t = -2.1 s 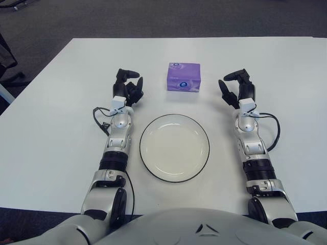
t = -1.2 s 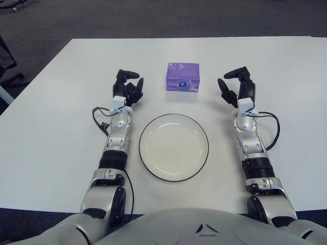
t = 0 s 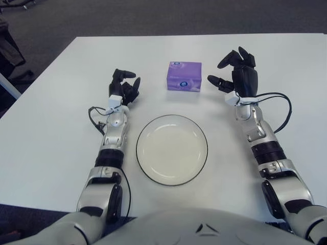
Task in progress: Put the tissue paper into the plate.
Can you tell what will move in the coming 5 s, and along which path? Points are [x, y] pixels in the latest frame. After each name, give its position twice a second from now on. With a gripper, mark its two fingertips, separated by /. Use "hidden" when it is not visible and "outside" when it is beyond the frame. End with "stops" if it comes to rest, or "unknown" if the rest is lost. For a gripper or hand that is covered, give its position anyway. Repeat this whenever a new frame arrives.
purple tissue pack: [184, 77] [184, 77] [184, 77] [184, 77] [184, 77] [184, 77] [185, 77] [193, 80] [203, 83] [209, 84] [210, 84]
right gripper: [208, 77]/[218, 67] [203, 69]/[210, 53] [197, 67]/[199, 43] [192, 67]/[192, 44] [187, 70]/[187, 50] [185, 74]/[184, 57] [186, 78]/[183, 61] [196, 85]/[190, 66] [209, 89]/[201, 70] [216, 91]/[208, 71] [216, 89]/[211, 68]

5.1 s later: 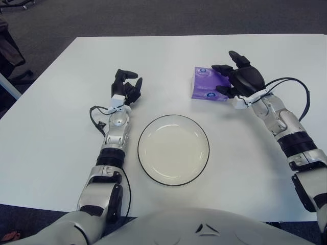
purple tissue pack: [210, 84] [209, 84] [209, 84] [209, 84] [209, 84] [211, 79] [213, 76] [215, 77] [217, 79] [219, 81] [218, 82]
right gripper: [216, 88]/[212, 66] [209, 80]/[208, 56] [203, 75]/[204, 51] [200, 80]/[201, 57] [197, 91]/[197, 68] [199, 88]/[201, 62] [201, 86]/[205, 58] [203, 86]/[207, 61] [206, 88]/[209, 65] [210, 91]/[212, 68] [210, 94]/[211, 69]

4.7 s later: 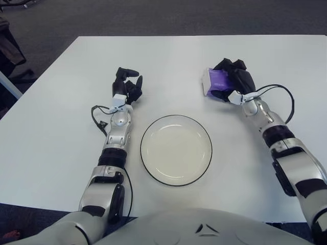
purple tissue pack: [220, 83] [216, 81] [209, 80] [196, 88] [188, 102] [185, 112] stops
right gripper: [211, 92]/[213, 69] [209, 95]/[210, 69] [204, 98]/[203, 69] [194, 109]/[189, 78] [190, 124]/[179, 92] [190, 134]/[175, 102] [190, 137]/[174, 105] stops

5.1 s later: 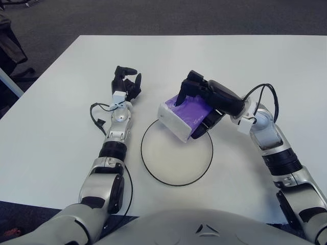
purple tissue pack: [185, 115] [186, 114] [188, 113] [186, 112] [184, 111] [182, 109] [183, 105] [183, 105] stops
right gripper: [192, 137]/[175, 106] [193, 137]/[176, 105] [194, 136]/[178, 104] [196, 134]/[174, 105] [198, 130]/[170, 104] [200, 124]/[165, 98] [203, 127]/[166, 100] [204, 127]/[166, 100] [204, 126]/[167, 99] [203, 127]/[167, 98] [198, 130]/[164, 97]

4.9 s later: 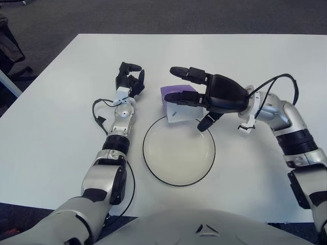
purple tissue pack: [181, 103] [180, 101] [180, 101] [181, 99] [182, 96] [183, 95] [182, 94] [182, 92] [186, 85] stops
white plate with dark rim: [179, 150] [179, 150] [179, 150] [181, 149] [182, 149] [186, 147] [191, 145] [196, 142] [204, 137] [205, 135] [205, 134]
right gripper: [199, 130]/[165, 98] [191, 130]/[162, 95] [181, 137]/[157, 101] [184, 139]/[162, 105] [186, 140]/[166, 109] [189, 140]/[171, 110] [192, 138]/[174, 108] [194, 135]/[178, 105] [197, 125]/[184, 97] [198, 123]/[186, 95] [198, 122]/[185, 94]

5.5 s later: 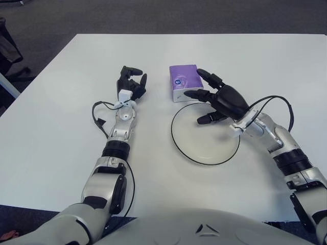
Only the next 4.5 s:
right gripper: [198, 121]/[184, 93] [198, 104]/[181, 71] [193, 96]/[176, 65] [190, 96]/[174, 69] [186, 95]/[172, 72] [183, 95]/[171, 75] [183, 96]/[170, 75] [184, 97]/[170, 73] [186, 99]/[170, 73] [187, 100]/[170, 72]

